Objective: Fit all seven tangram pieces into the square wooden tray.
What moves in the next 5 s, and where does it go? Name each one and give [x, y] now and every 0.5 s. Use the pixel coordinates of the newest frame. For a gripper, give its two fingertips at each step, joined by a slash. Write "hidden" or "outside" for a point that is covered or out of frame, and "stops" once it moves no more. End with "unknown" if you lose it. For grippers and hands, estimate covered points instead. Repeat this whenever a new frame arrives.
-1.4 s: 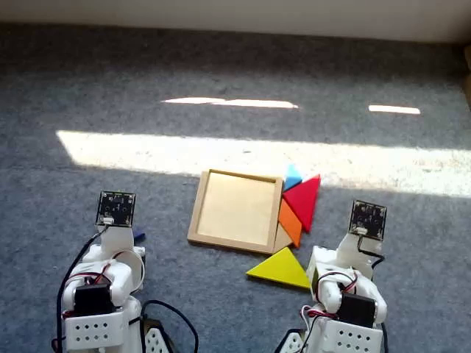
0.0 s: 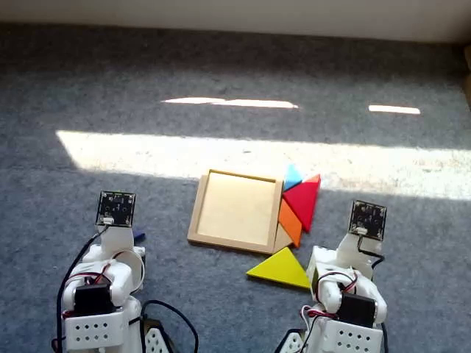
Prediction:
right gripper: [338, 257]/[344, 259] [339, 254]/[346, 256] [340, 251]/[347, 252] [350, 227]/[356, 228] [355, 201]/[361, 202] [326, 193]/[332, 194] [302, 187]/[309, 187] [301, 189]/[307, 190] [299, 192]/[306, 192] [299, 194]/[306, 195] [301, 197]/[308, 198]

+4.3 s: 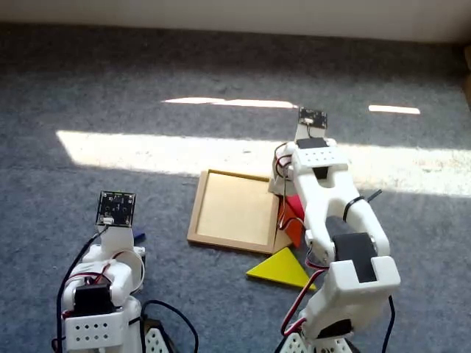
large red triangle: [304, 200] [305, 201] [308, 201] [322, 203] [330, 202] [329, 198] [327, 196] stops
right gripper: [299, 193]/[305, 193] [300, 197]/[307, 198] [302, 196]/[309, 197] [318, 200]/[324, 201] [327, 196]/[334, 197] [320, 185]/[327, 185] [315, 186]/[322, 187] [317, 185]/[323, 186] [317, 185]/[324, 185] [317, 182]/[325, 183] [315, 176]/[331, 178]

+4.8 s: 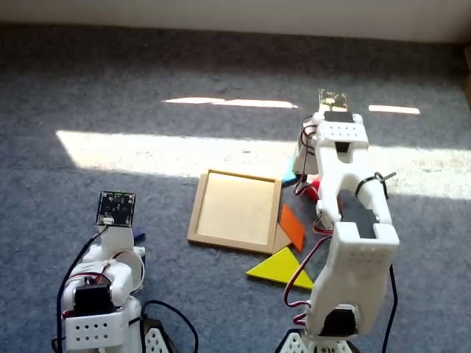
right gripper: [318, 175]/[327, 176] [311, 178]/[337, 181] [309, 182]/[341, 185] [308, 186]/[344, 189] [304, 193]/[344, 195] [307, 193]/[345, 197] [308, 193]/[342, 198] [307, 191]/[337, 197] [306, 189]/[334, 195] [305, 186]/[334, 193] [304, 184]/[333, 193]

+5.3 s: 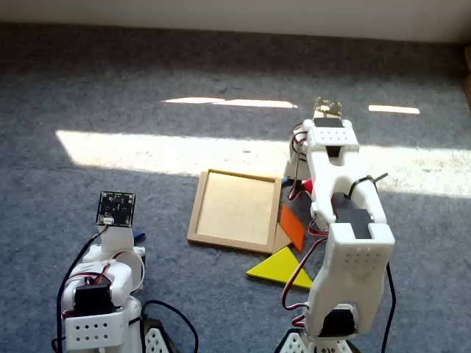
large red triangle: [320, 190] [321, 189] [324, 188] [309, 190] [283, 194] [257, 198] [258, 207] [258, 210] stops
right gripper: [303, 182]/[333, 194] [304, 181]/[334, 193] [306, 180]/[336, 192] [291, 183]/[321, 192] [265, 188]/[295, 194] [238, 193]/[269, 196] [239, 203]/[272, 206] [240, 210]/[277, 210] [254, 202]/[292, 202] [271, 192]/[309, 192] [284, 188]/[323, 188]

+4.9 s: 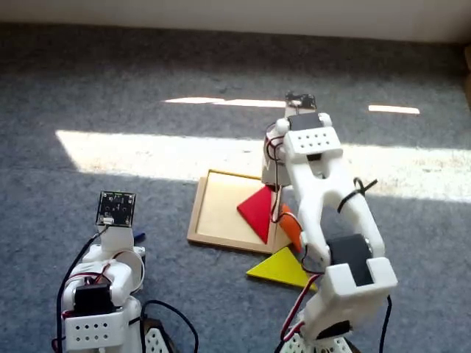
right gripper: [285, 183]/[323, 183] [283, 210]/[321, 206] [271, 258]/[305, 240] [267, 277]/[299, 254] [265, 280]/[295, 256] [264, 282]/[294, 257] [267, 279]/[297, 255] [267, 280]/[297, 255] [268, 281]/[298, 257] [271, 280]/[303, 257] [273, 278]/[306, 255]

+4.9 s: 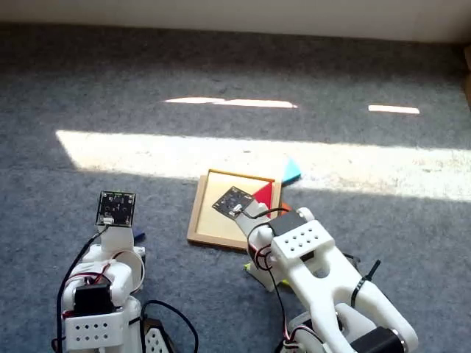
large yellow triangle: [280, 266] [280, 266] [280, 266] [280, 266] [280, 266] [279, 265] [279, 268] [273, 252] [247, 213] [230, 210] [235, 218]
right gripper: [274, 278]/[307, 254] [272, 280]/[304, 257] [270, 280]/[297, 257] [271, 280]/[290, 254] [272, 279]/[286, 251] [272, 276]/[286, 249] [274, 279]/[286, 251] [267, 263]/[280, 235] [240, 224]/[255, 196] [224, 222]/[240, 194] [229, 230]/[245, 203]

